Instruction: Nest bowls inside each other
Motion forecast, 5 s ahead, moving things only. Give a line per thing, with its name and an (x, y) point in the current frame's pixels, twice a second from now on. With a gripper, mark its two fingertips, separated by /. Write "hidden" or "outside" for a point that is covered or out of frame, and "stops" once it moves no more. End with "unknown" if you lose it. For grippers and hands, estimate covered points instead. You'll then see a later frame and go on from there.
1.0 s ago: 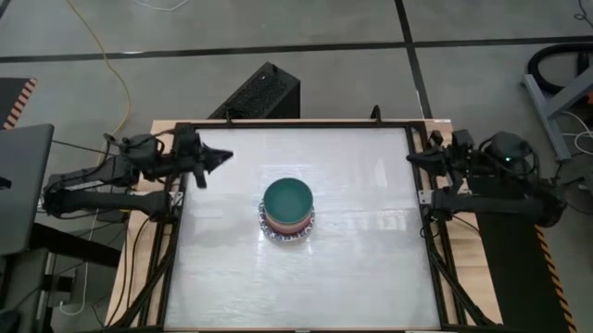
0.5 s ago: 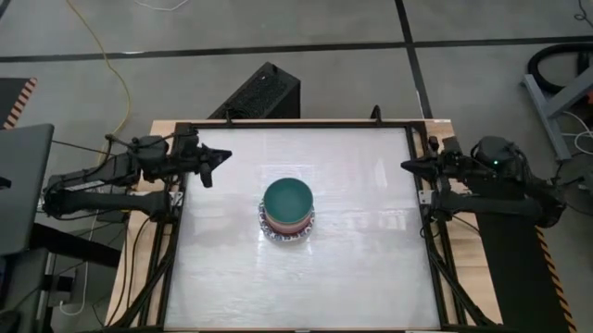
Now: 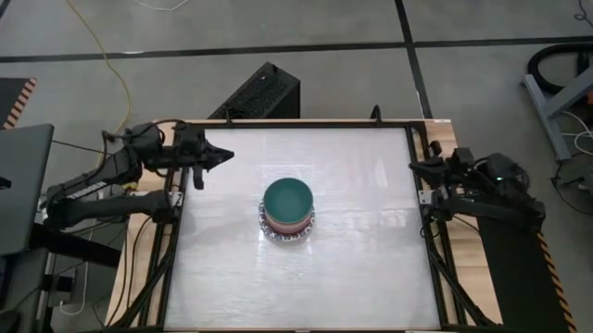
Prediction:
robot's left gripper: (234, 154)/(234, 154) (237, 171)/(237, 171) (234, 185)/(234, 185) (229, 193)/(229, 193) (221, 193)/(221, 193) (226, 188)/(226, 188) (226, 188)/(226, 188) (228, 190)/(228, 190) (235, 200)/(235, 200) stops
robot's right gripper: (406, 165)/(405, 163) (383, 179)/(383, 177) (377, 191)/(376, 190) (375, 193)/(374, 191) (375, 193)/(374, 191) (375, 193)/(374, 191) (371, 197)/(371, 195) stops

